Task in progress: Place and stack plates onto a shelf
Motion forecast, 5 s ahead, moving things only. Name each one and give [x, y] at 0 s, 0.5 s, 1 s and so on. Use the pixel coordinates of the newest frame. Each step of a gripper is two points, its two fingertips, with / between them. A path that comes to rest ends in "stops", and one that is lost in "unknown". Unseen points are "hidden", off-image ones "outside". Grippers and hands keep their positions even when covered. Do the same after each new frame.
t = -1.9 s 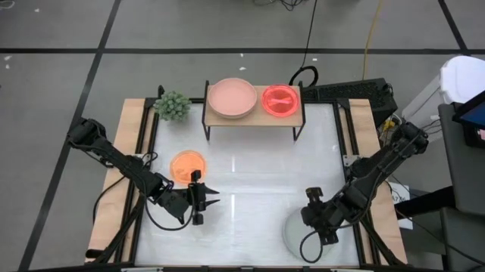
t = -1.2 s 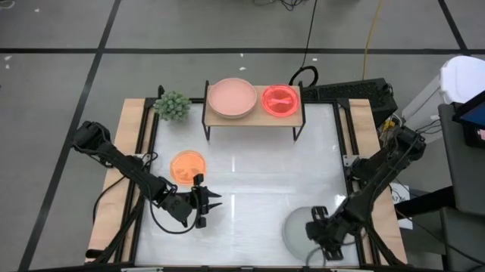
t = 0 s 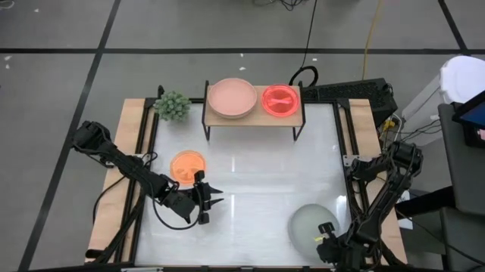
pale green plate: [314, 230] [306, 222] [283, 196] [270, 191] [261, 189] [257, 190] [257, 189] [256, 178] [255, 155] [253, 132] [242, 89]
robot's left gripper: [223, 193]/[223, 199] [224, 191]/[225, 197] [233, 184]/[233, 193] [238, 185]/[235, 195] [238, 191]/[233, 198] [238, 190]/[233, 196] [237, 196]/[235, 198] [237, 198]/[236, 198] [236, 195]/[236, 195] [237, 167]/[237, 167] [232, 115]/[232, 115]
robot's right gripper: [326, 258]/[325, 256] [320, 246]/[320, 245] [296, 218]/[296, 218] [284, 209]/[284, 209] [274, 209]/[274, 209] [271, 209]/[271, 209] [269, 209]/[268, 208] [255, 211]/[252, 204] [258, 213]/[253, 200] [279, 211]/[275, 198] [286, 205]/[283, 192]

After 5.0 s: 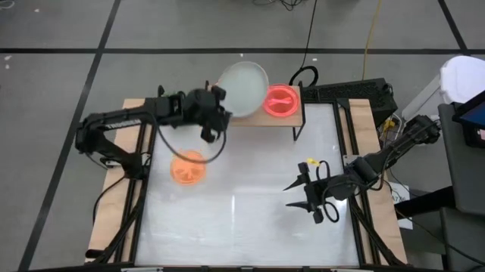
pale green plate: [242, 89] [234, 85] [233, 94] stops
robot's left gripper: [232, 115]/[232, 115] [227, 107]/[227, 108] [227, 112]/[227, 114] [226, 114]/[226, 115] [227, 108]/[226, 114] [227, 118]/[227, 127] [212, 157]/[213, 166] [198, 178]/[200, 187] [189, 178]/[190, 186] [186, 180]/[187, 185] [186, 182]/[186, 183]

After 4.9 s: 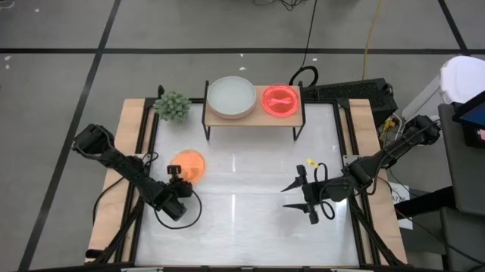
translucent orange plate: [186, 167] [189, 170] [207, 179] [223, 189] [232, 196] [234, 192] [235, 193] [238, 188] [242, 182] [256, 167] [262, 143]
robot's left gripper: [186, 182]/[186, 183] [188, 185]/[188, 186] [199, 194]/[199, 194] [209, 200]/[209, 200] [215, 205]/[215, 205] [218, 201]/[217, 201] [219, 203]/[218, 203] [225, 201]/[222, 203] [228, 193]/[221, 203] [229, 177]/[226, 190] [222, 166]/[222, 180]
robot's right gripper: [283, 205]/[280, 193] [283, 205]/[280, 193] [278, 209]/[275, 196] [258, 214]/[255, 205] [252, 213]/[247, 207] [250, 207]/[248, 205] [249, 204]/[249, 204] [249, 204]/[249, 204] [254, 196]/[254, 196] [268, 181]/[268, 181] [272, 160]/[272, 160]

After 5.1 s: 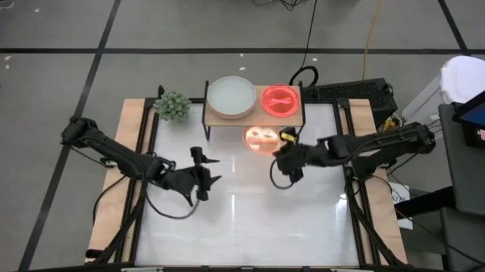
translucent orange plate: [262, 138] [275, 106] [280, 97] [279, 99] stops
robot's left gripper: [220, 162]/[221, 176] [211, 155]/[214, 169] [211, 142]/[217, 155] [211, 141]/[217, 154] [211, 141]/[217, 154] [211, 141]/[217, 154] [215, 146]/[219, 158] [218, 160]/[218, 160] [207, 153]/[207, 153] [199, 151]/[199, 151] [197, 153]/[198, 154]
robot's right gripper: [272, 153]/[272, 153] [279, 121]/[279, 121] [286, 107]/[286, 107] [285, 109]/[285, 109] [284, 110]/[284, 109] [284, 112]/[284, 108] [283, 126]/[284, 122] [281, 138]/[281, 137] [280, 146]/[280, 146] [285, 157]/[285, 157] [292, 161]/[292, 161]

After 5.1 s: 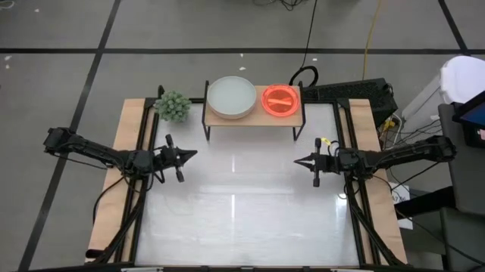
robot's right gripper: [293, 161]/[293, 161] [297, 158]/[297, 158] [300, 156]/[300, 156] [303, 155]/[303, 155] [303, 161]/[303, 161] stops

